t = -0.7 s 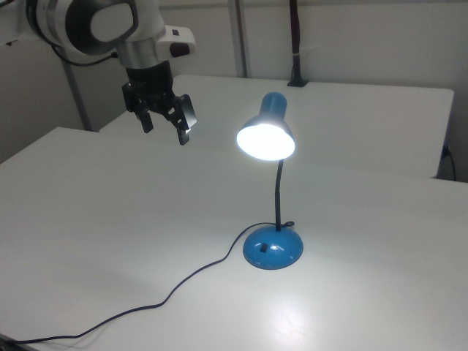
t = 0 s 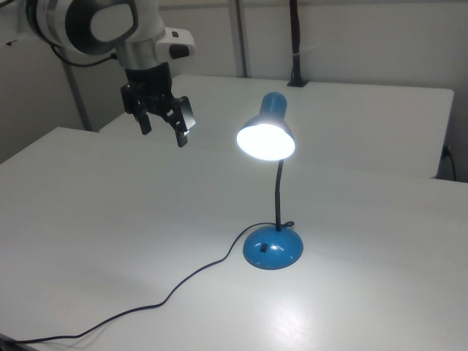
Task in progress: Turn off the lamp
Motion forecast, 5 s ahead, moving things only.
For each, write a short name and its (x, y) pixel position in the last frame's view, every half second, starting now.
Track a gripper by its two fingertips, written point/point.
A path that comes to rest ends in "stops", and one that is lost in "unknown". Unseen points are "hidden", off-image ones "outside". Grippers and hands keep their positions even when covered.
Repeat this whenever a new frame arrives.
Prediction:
gripper: (183, 144)/(150, 133) (192, 165)/(151, 164) (220, 207)/(183, 209) (229, 239)/(225, 239) (257, 254)/(257, 254) (264, 251)/(263, 251) (268, 249)/(268, 249) (268, 250)/(267, 250) (263, 261)/(263, 261) (247, 274)/(237, 271) (234, 225)/(189, 216)

